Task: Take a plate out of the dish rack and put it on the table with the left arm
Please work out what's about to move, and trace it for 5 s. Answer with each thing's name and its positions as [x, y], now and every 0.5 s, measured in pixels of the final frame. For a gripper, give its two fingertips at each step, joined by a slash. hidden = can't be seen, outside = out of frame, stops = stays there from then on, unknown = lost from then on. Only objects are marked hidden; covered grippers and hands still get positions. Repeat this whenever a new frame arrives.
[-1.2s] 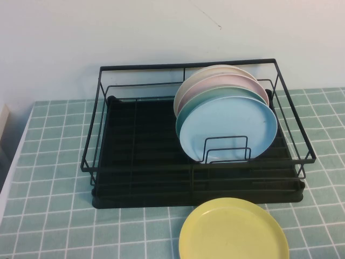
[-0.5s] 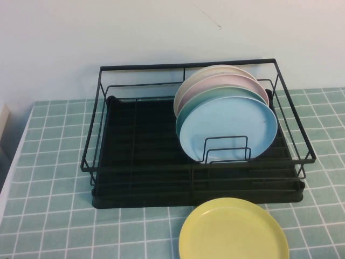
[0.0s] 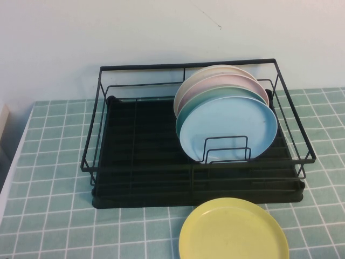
light blue plate: [229, 130] [229, 130] [229, 130] [229, 130] [229, 130] [229, 130] [229, 130] [229, 130] [229, 130] [229, 130] [234, 108]
robot's left gripper: outside [14, 257]/[14, 257] outside outside outside outside [109, 39]/[109, 39] [210, 82]/[210, 82] [233, 92]/[238, 95] [214, 94]/[232, 104] [215, 99]/[222, 102]

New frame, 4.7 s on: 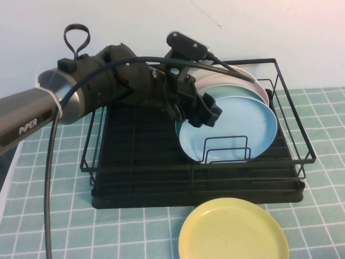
light blue plate: [229, 130] [237, 93] [230, 118] [220, 190] [226, 233] [233, 241] stops
robot's left gripper: [212, 97]/[230, 106] [213, 85]/[220, 89] [195, 51]/[199, 53] [186, 172]/[189, 173] [208, 204]/[216, 208] [197, 144]/[203, 148] [128, 118]/[129, 118] outside outside outside outside

